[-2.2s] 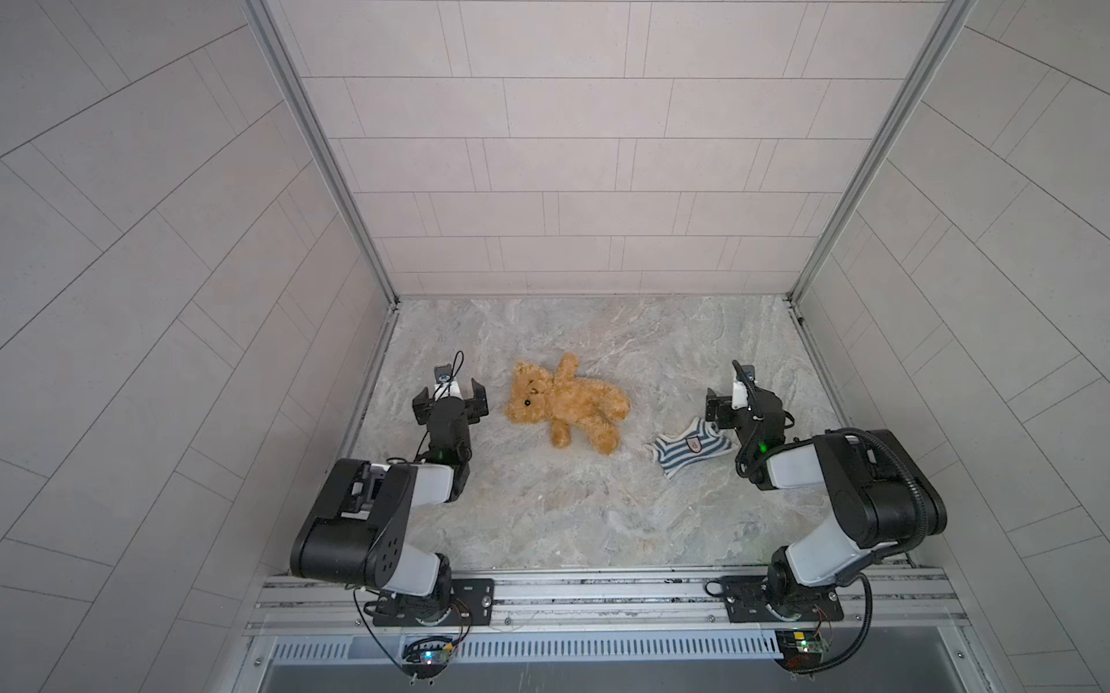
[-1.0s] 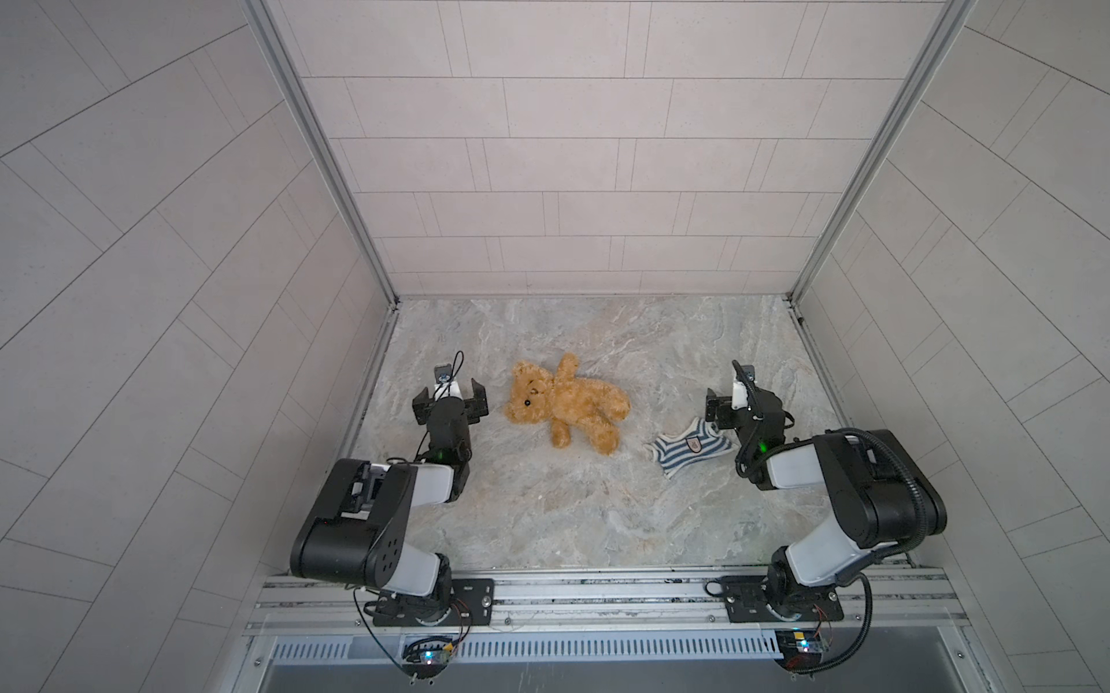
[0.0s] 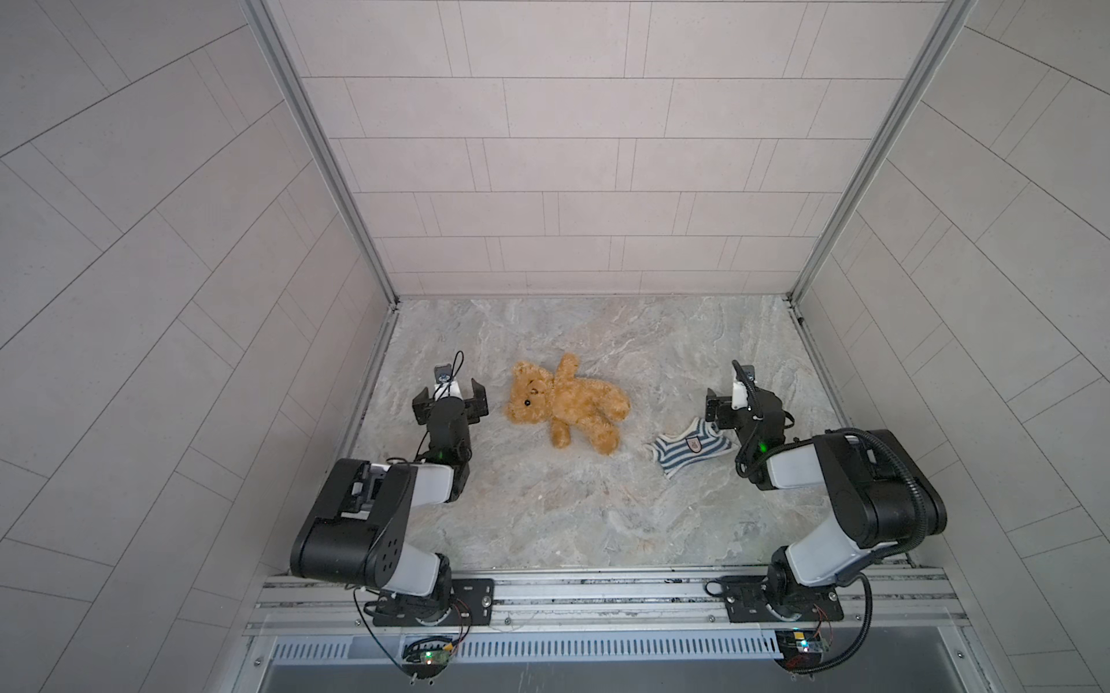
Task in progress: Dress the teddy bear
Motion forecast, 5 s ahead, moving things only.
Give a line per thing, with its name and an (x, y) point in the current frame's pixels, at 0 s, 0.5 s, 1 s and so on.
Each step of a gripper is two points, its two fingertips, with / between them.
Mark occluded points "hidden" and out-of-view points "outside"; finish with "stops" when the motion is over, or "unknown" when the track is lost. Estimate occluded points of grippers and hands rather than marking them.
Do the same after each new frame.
brown teddy bear: (567, 400) (567, 400) (567, 400) (567, 400) (567, 400) (567, 400) (566, 399) (567, 400) (566, 426) (552, 453) (539, 458)
left gripper: (427, 386)/(474, 378) (427, 386)/(474, 378) (427, 386)/(474, 378) (424, 382)/(472, 373) (412, 363)/(465, 349) (473, 360)/(510, 360) (535, 381)/(555, 392) (540, 392)/(561, 405) (552, 405)/(569, 421) (558, 423)/(569, 443) (553, 435)/(561, 457)
right gripper: (709, 390)/(751, 388) (709, 390)/(751, 388) (709, 390)/(751, 388) (711, 387)/(753, 385) (720, 371)/(763, 370) (661, 377)/(690, 374) (601, 407)/(618, 396) (603, 413)/(615, 401) (594, 445)/(605, 434) (565, 481)/(579, 470) (551, 496)/(569, 484)

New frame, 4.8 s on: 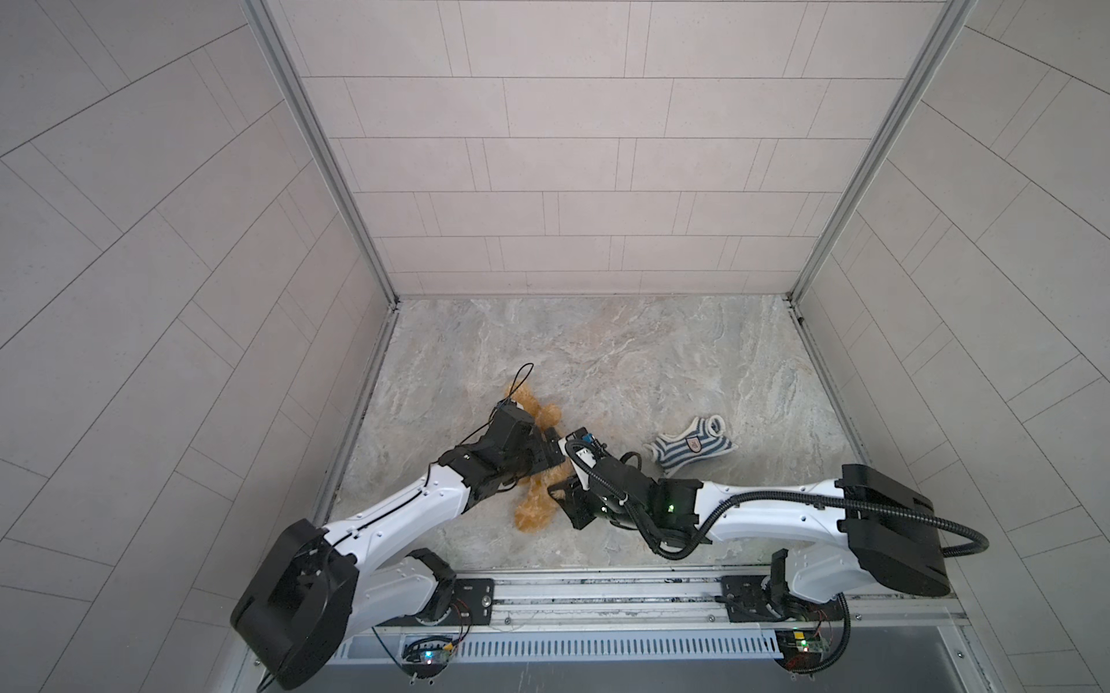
brown teddy bear: (539, 457) (539, 459) (553, 450) (573, 462) (582, 467) (584, 470) (587, 475) (589, 479) (586, 475) (581, 470) (558, 456)
left gripper: (553, 431)/(562, 454) (553, 440)/(560, 463) (579, 435)/(578, 464) (592, 458)/(589, 485) (597, 471)/(597, 495) (597, 473)/(602, 493) (598, 472)/(604, 490) (598, 471)/(607, 486) (588, 465)/(595, 482) (574, 457)/(579, 478) (550, 445)/(557, 464)
right gripper: (548, 490)/(565, 480) (555, 504)/(574, 490) (626, 435)/(650, 430) (614, 420)/(629, 414) (614, 415)/(625, 408) (622, 422)/(633, 416) (629, 433)/(642, 428) (637, 443)/(650, 439) (653, 444)/(665, 441) (671, 442)/(682, 440) (673, 459)/(683, 450)

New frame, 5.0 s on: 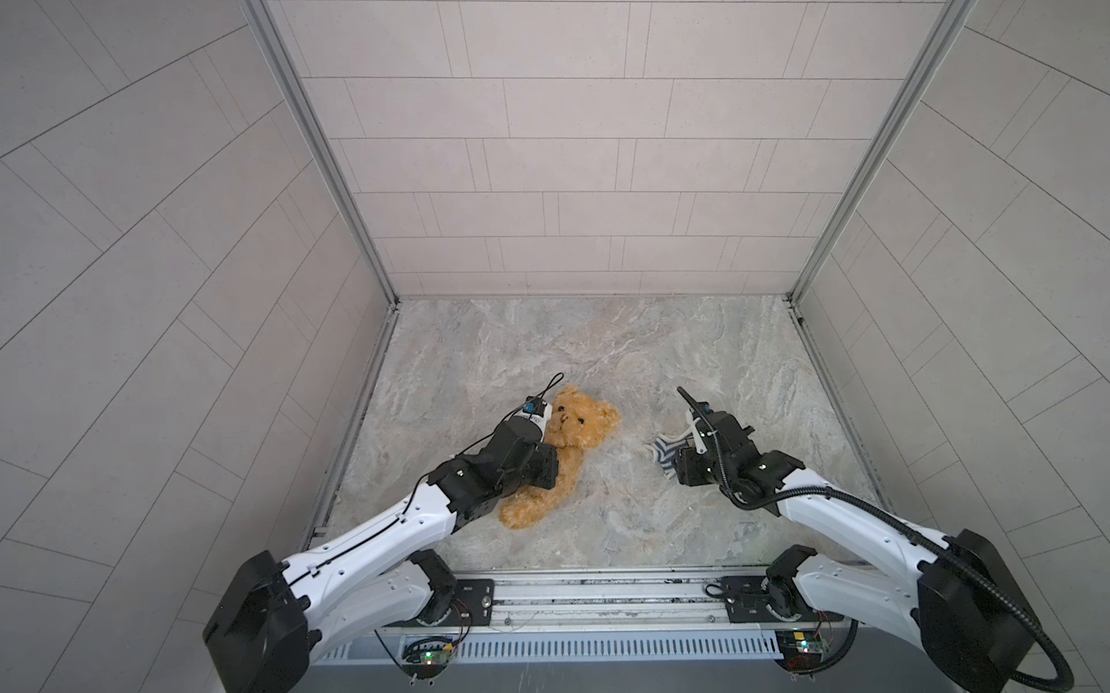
blue and white striped sweater: (692, 445) (687, 447) (666, 442) (645, 437) (646, 435) (642, 438) (635, 442) (637, 445) (646, 453) stops
left gripper: (550, 445)/(557, 464) (541, 442)/(548, 461) (534, 441)/(542, 461) (527, 440)/(536, 461) (527, 440)/(536, 459) (527, 440)/(536, 459) (527, 442)/(536, 461) (528, 444)/(537, 464) (534, 449)/(543, 468) (538, 452)/(548, 473) (533, 458)/(542, 478)
right gripper: (673, 459)/(683, 450) (661, 459)/(671, 450) (650, 447)/(658, 439) (638, 435)/(645, 428) (650, 437)/(657, 428) (644, 446)/(652, 436) (638, 443)/(646, 435) (653, 432)/(660, 423) (669, 450)/(676, 442) (668, 445)/(676, 438) (647, 452)/(657, 445)

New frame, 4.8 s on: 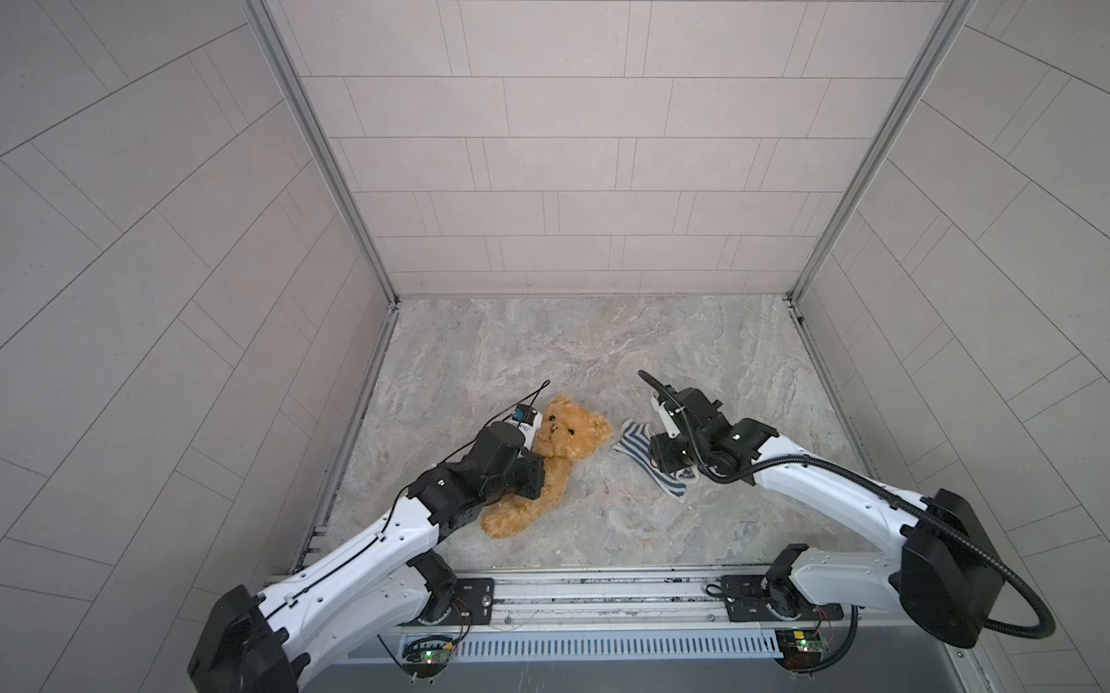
brown teddy bear: (548, 464) (539, 478) (536, 477) (536, 478) (556, 497) (576, 519) (580, 512) (580, 508) (573, 506) stops
blue and white striped sweater: (652, 457) (652, 457) (653, 456) (652, 452) (643, 451) (636, 456) (630, 454) (623, 451) (617, 447) (612, 444) (608, 440)
left gripper: (536, 454)/(545, 475) (529, 466)/(537, 485) (526, 465)/(535, 484) (525, 466)/(534, 485) (548, 489)/(554, 508) (571, 514)/(573, 533) (578, 502)/(580, 521) (577, 492)/(581, 511) (567, 487)/(573, 507) stops
right gripper: (650, 445)/(659, 438) (640, 464)/(652, 457) (643, 462)/(652, 456) (643, 455)/(650, 450) (643, 446)/(650, 441) (638, 453)/(645, 447) (632, 459)/(639, 454) (627, 464)/(634, 459) (626, 466)/(633, 461) (625, 464)/(632, 459) (618, 461)/(625, 456)

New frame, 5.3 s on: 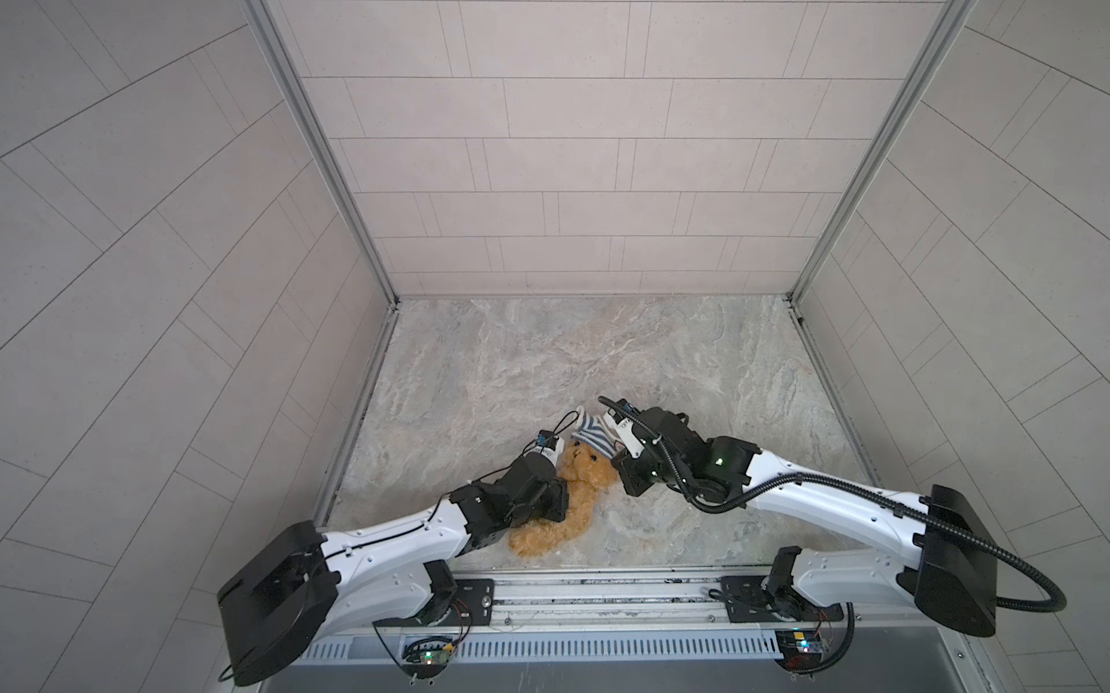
blue and white striped sweater: (604, 437) (600, 431) (604, 423) (609, 416) (617, 420) (625, 428) (630, 435) (630, 439) (630, 436) (632, 438) (631, 447)
right gripper: (610, 461)/(617, 456) (600, 463)/(608, 457) (602, 454)/(611, 448) (608, 442)/(618, 437) (641, 408)/(652, 404) (630, 405)/(642, 399) (624, 426)/(634, 419) (622, 437)/(632, 429) (629, 430)/(638, 424) (632, 428)/(641, 422) (628, 439)/(637, 432)

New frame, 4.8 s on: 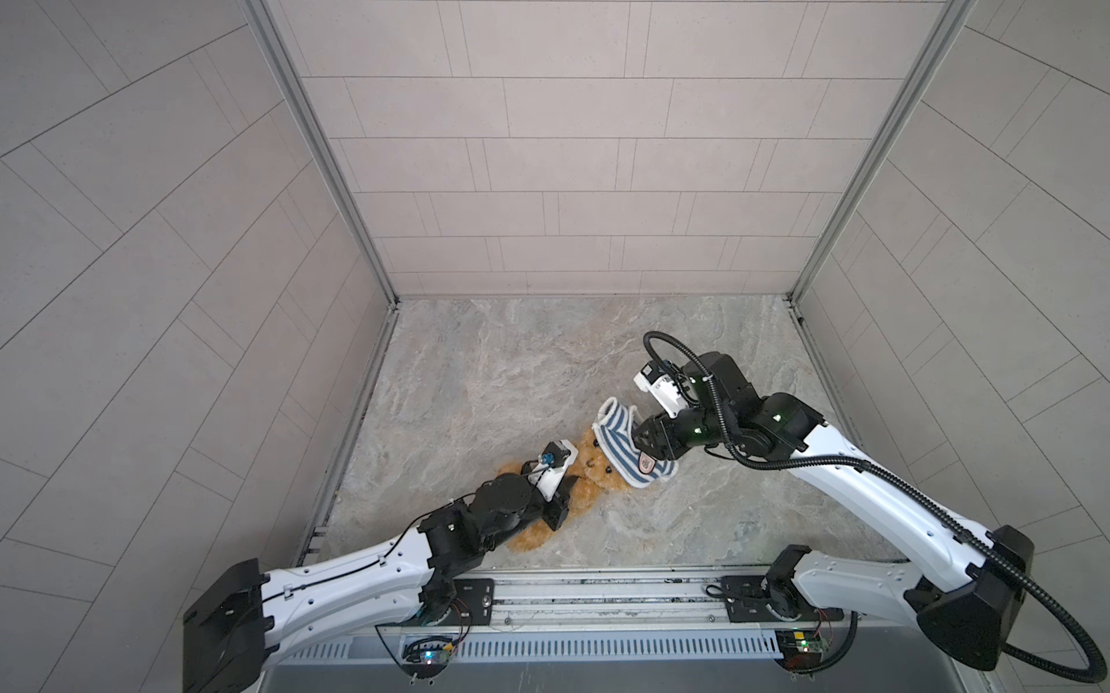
brown teddy bear: (571, 485) (568, 489) (566, 491) (565, 491) (564, 490) (565, 494) (566, 495) (572, 492) (585, 457) (588, 437) (582, 444)
blue and white striped sweater: (633, 444) (628, 453) (623, 462) (618, 463) (614, 461) (620, 471) (625, 478) (630, 478) (638, 456) (635, 443) (628, 446)
left gripper: (567, 475)/(574, 494) (567, 477)/(574, 495) (566, 479)/(573, 497) (565, 480)/(572, 498) (564, 480)/(571, 499) (566, 482)/(573, 500) (567, 482)/(574, 501) (564, 481)/(576, 495) (560, 454)/(581, 465) (578, 433)/(591, 443) (600, 432)/(602, 440)
right gripper: (631, 435)/(640, 428) (623, 446)/(631, 439) (613, 455)/(622, 448) (609, 457)/(617, 450) (605, 456)/(614, 449) (611, 469)/(620, 461) (617, 476)/(625, 467) (626, 475)/(632, 467) (638, 458)/(643, 450) (636, 449)/(641, 441) (630, 453)/(635, 444)

